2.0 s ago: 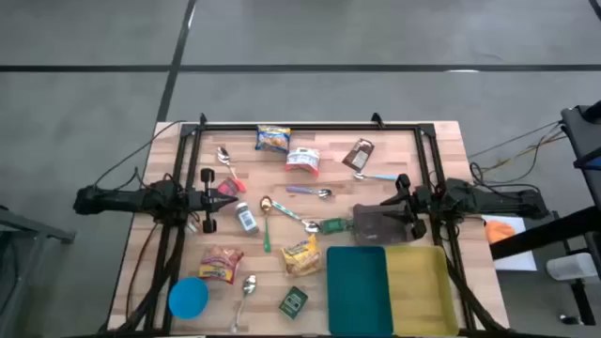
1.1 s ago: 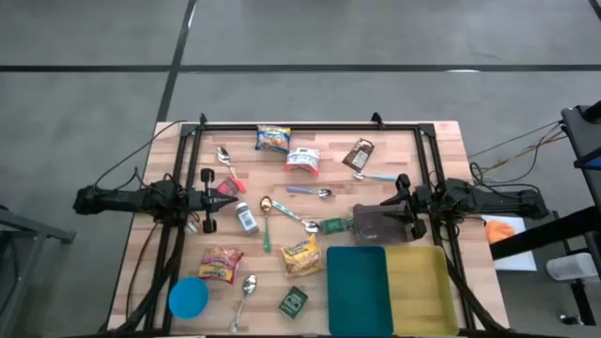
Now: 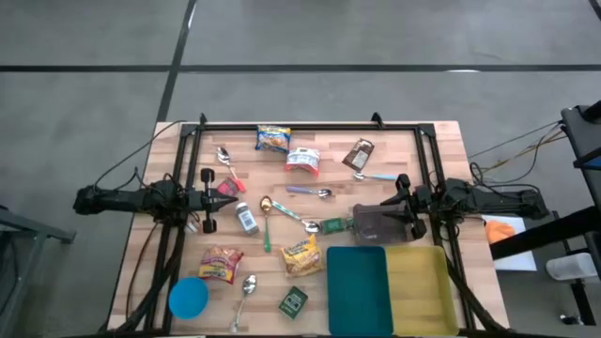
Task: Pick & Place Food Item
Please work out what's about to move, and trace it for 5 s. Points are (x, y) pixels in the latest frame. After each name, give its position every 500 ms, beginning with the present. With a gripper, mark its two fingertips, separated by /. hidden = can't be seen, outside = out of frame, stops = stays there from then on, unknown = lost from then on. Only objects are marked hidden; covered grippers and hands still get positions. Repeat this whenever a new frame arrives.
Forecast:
robot's right gripper: (382, 213)/(380, 205) (391, 206)/(388, 198) (398, 205)/(393, 197) (382, 191)/(382, 183) (353, 186)/(354, 177) (329, 187)/(330, 179) (318, 179)/(320, 171) (312, 179)/(317, 164) (306, 171)/(313, 157) stops

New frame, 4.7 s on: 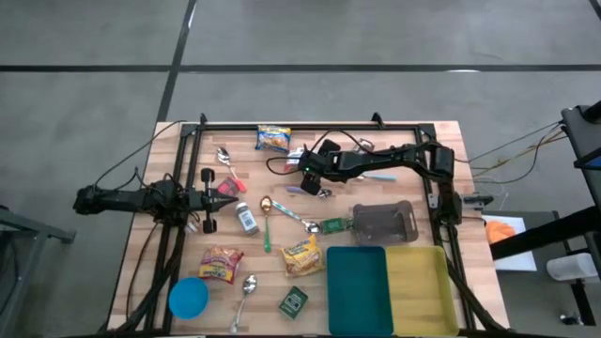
red and white snack bag: (302, 161) (302, 161) (302, 161) (304, 161) (306, 163) (310, 166) (318, 173) (337, 195) (360, 225) (378, 250) (386, 261)
robot's right gripper: (309, 171)/(316, 157) (309, 172)/(316, 158) (309, 170)/(313, 163) (311, 166)/(311, 166) (314, 161)/(314, 160) (316, 157)/(316, 157) (326, 163)/(326, 163) (346, 184)/(346, 183) (362, 221)/(362, 221) (396, 237)/(397, 237) (398, 252)/(398, 252)

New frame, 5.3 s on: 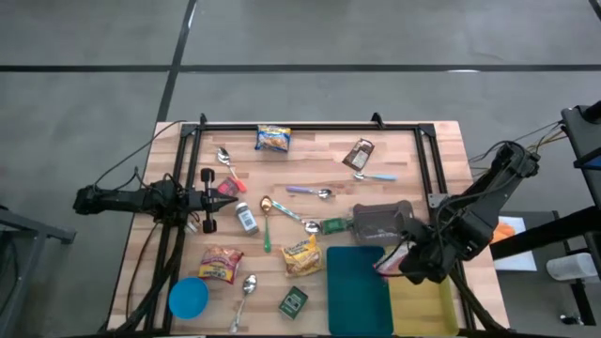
red and white snack bag: (395, 261) (411, 263) (418, 264) (415, 268) stops
robot's right gripper: (411, 256)/(411, 256) (432, 262)/(432, 262) (433, 260)/(433, 260) (428, 260)/(432, 256) (423, 262)/(433, 253) (398, 237)/(405, 225) (380, 209)/(388, 197) (347, 205)/(349, 191) (333, 229)/(327, 216) (317, 238)/(315, 226) (308, 247)/(306, 235)

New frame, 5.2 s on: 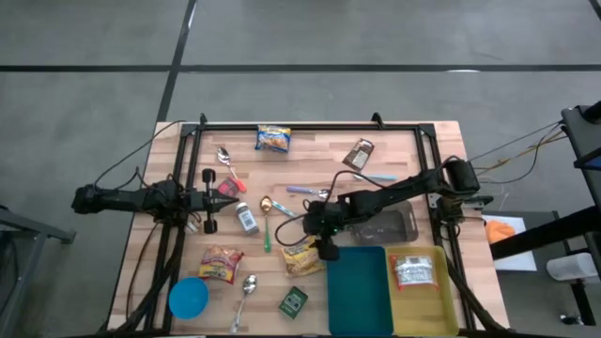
yellow snack bag: (301, 257) (302, 257) (302, 258) (302, 259) (301, 260) (302, 252) (303, 244) stops
robot's right gripper: (309, 247)/(308, 235) (311, 249)/(309, 237) (311, 249)/(310, 237) (312, 245)/(311, 241) (311, 243)/(311, 243) (309, 234)/(309, 234) (313, 222)/(313, 222) (313, 223)/(313, 222) (314, 226)/(313, 215) (319, 235)/(313, 224) (314, 237)/(309, 225)

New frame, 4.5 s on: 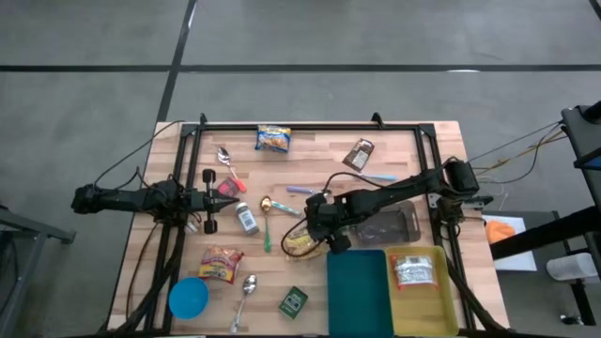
robot's right gripper: (319, 235)/(313, 224) (314, 237)/(309, 225) (315, 245)/(314, 232) (320, 239)/(315, 227) (316, 235)/(310, 224) (318, 237)/(306, 221) (319, 235)/(307, 221) (316, 236)/(304, 222) (316, 233)/(309, 224) (313, 229)/(312, 229) (312, 223)/(312, 223)

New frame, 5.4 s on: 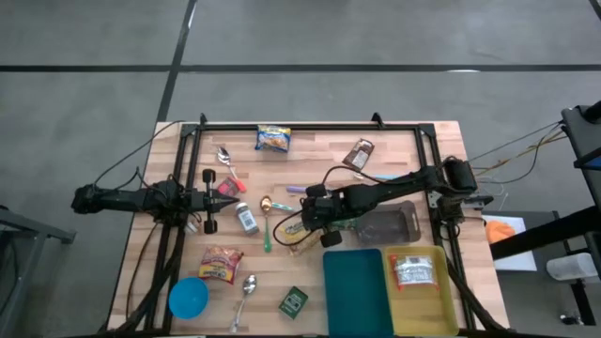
yellow snack bag: (300, 236) (305, 214) (312, 204) (320, 204) (330, 210) (356, 253) (383, 294) (402, 300) (414, 287) stops
robot's right gripper: (311, 220)/(311, 219) (313, 205)/(313, 205) (318, 191)/(318, 191) (324, 188)/(324, 187) (340, 201)/(340, 201) (367, 242)/(367, 241) (400, 290)/(400, 289) (406, 288)/(406, 288) (428, 287)/(429, 287) stops

